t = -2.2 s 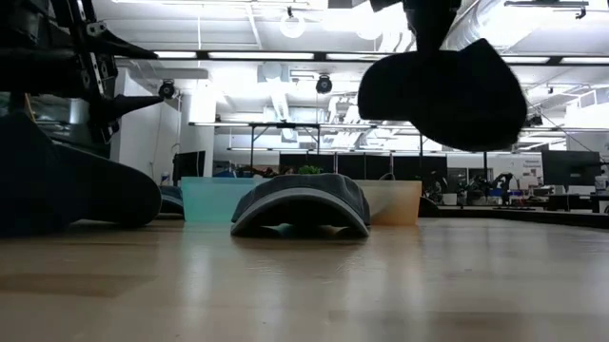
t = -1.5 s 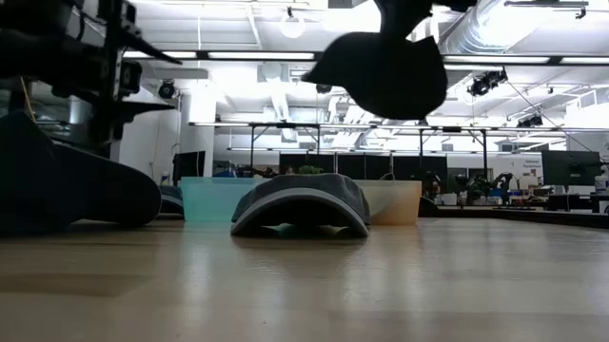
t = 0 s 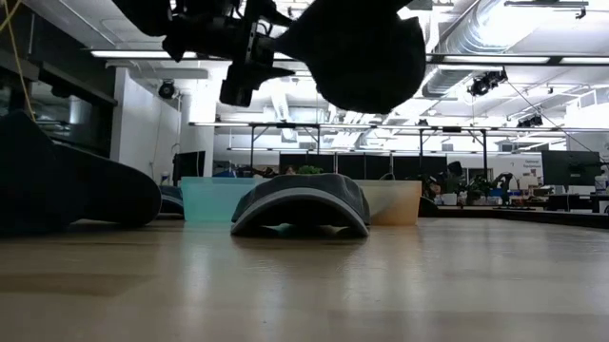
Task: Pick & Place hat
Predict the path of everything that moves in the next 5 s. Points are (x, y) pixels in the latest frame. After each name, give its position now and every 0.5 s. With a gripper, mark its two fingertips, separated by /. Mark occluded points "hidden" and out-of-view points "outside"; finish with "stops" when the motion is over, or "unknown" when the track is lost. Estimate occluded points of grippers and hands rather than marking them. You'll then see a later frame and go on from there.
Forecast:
dark blue baseball cap: (357, 53) (344, 50) (338, 53) (337, 53) (338, 54) (335, 65) (331, 79) (305, 93) (280, 107) (261, 123) (248, 141)
robot's left gripper: (293, 70)/(302, 28) (287, 65)/(297, 22) (281, 57)/(284, 47) (282, 50)/(283, 50) (288, 56)/(289, 55) (292, 66)/(293, 65) (292, 82)/(292, 81) (277, 97)/(278, 97) (245, 115)/(245, 114) (224, 131)/(224, 131) (219, 137)/(220, 137)
robot's right gripper: (376, 30)/(375, 30) (372, 30)/(372, 30) (371, 30)/(371, 30) (369, 28)/(361, 25) (382, 32)/(362, 26) outside outside outside (447, 19)/(447, 19) (428, 51)/(428, 51) (419, 75)/(419, 75)

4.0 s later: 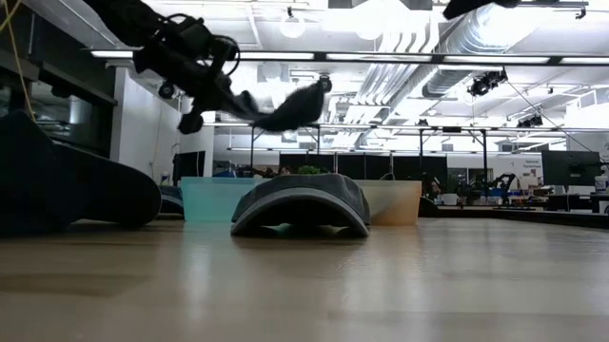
dark blue baseball cap: (280, 107) (261, 123) (248, 141) (244, 162) (240, 182) (242, 189) (244, 194) stops
robot's left gripper: (245, 115)/(245, 114) (224, 131)/(224, 131) (219, 137)/(220, 137) (216, 162)/(216, 162) (215, 170)/(216, 169) (215, 171)/(218, 168) (210, 175)/(228, 163) (209, 160)/(227, 148) (191, 147)/(208, 135) (197, 124)/(211, 108) (185, 112)/(200, 94)
robot's right gripper: (447, 19)/(447, 19) (428, 51)/(428, 51) (419, 75)/(419, 75) (419, 76)/(419, 76) (419, 76)/(419, 76) (420, 75)/(420, 75) (422, 75)/(422, 75) (423, 74)/(423, 74) (427, 72)/(427, 72) (434, 47)/(434, 47) (413, 111)/(413, 111)

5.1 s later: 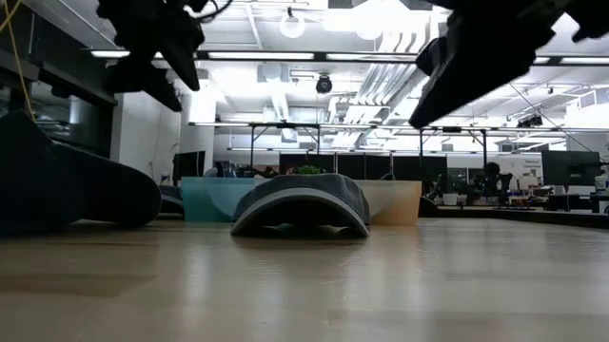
gray cap with light-edged brim: (301, 205) (301, 205) (301, 205) (301, 205) (296, 205) (278, 188) (266, 134) (285, 76) (284, 51) (289, 31) (293, 12)
robot's left gripper: (180, 108)/(197, 89) (152, 84)/(171, 58) (141, 70)/(161, 41) (141, 70)/(162, 41) (141, 70)/(161, 41) (141, 70)/(162, 41) (143, 69)/(163, 40) (178, 39)/(194, 4) (220, 30)/outside (286, 24)/outside outside
robot's right gripper: (416, 125)/(416, 125) (402, 160)/(386, 156) (339, 191)/(331, 160) (318, 220)/(314, 184) (310, 219)/(310, 190) (311, 184)/(311, 182) (319, 60)/(319, 60) (367, 17)/(367, 18) (371, 4)/(371, 4) outside outside

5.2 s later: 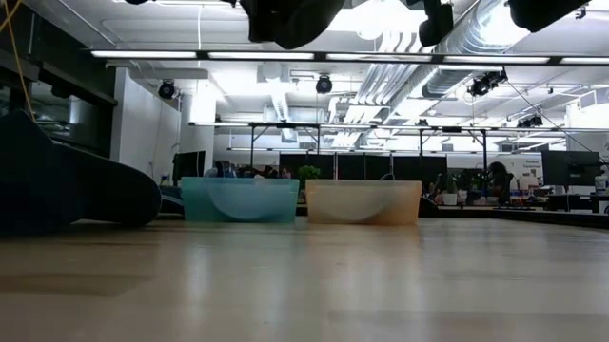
gray cap with light-edged brim: (295, 4) (290, 6) (284, 4) (284, 4) (300, 3) (322, 5) (352, 16) (363, 25) (362, 30) (365, 30) (367, 30)
robot's left gripper: outside (318, 5)/outside outside outside outside (328, 10)/(328, 10) (337, 30)/(337, 30) (322, 36)/(323, 36) stops

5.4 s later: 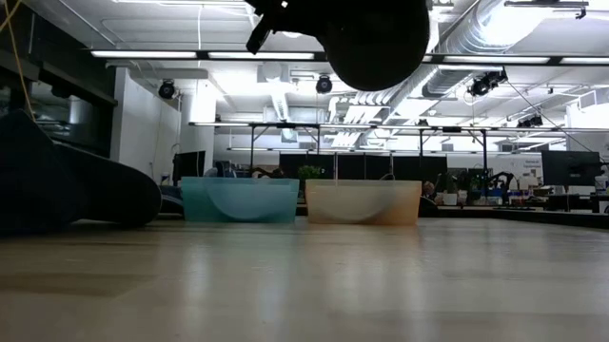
gray cap with light-edged brim: (369, 29) (376, 28) (368, 29) (365, 38) (359, 49) (363, 50) (367, 46) (368, 44) (370, 42) (371, 39) (369, 48)
robot's left gripper: (326, 33)/(326, 32) (331, 27)/(331, 27) (327, 34)/(327, 33) (327, 41)/(327, 41) (321, 51)/(322, 51) (327, 55)/(327, 54) (328, 49)/(328, 48) (328, 49)/(329, 49) (328, 47)/(329, 47) (329, 42)/(330, 39) (329, 45)/(334, 24)
robot's right gripper: outside (377, 18)/(377, 18) outside (394, 2)/outside outside (424, 10)/(440, 18) (413, 7)/(429, 21) (399, 27)/(417, 42) (403, 40)/(415, 50) (411, 42)/(411, 42) (407, 49)/(408, 50)

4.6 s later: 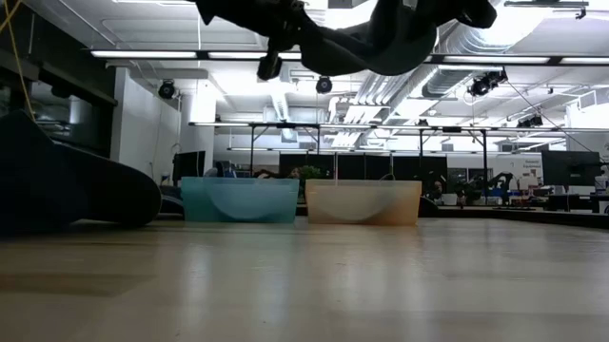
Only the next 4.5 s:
gray cap with light-edged brim: (371, 38) (370, 52) (383, 84) (378, 89) (370, 105) (355, 135) (347, 164) (352, 176) (354, 181) (355, 188)
robot's left gripper: (329, 40)/(330, 37) (328, 49)/(335, 22) (322, 55)/(332, 25) outside outside outside outside outside outside outside
robot's right gripper: (411, 44)/(411, 44) (408, 50)/(408, 51) (416, 79)/(417, 80) (410, 91)/(410, 91) (395, 106)/(395, 106) (379, 141)/(380, 141) (374, 154)/(375, 154) (383, 159)/(383, 159) (379, 156)/(385, 161) (370, 149)/(387, 163)

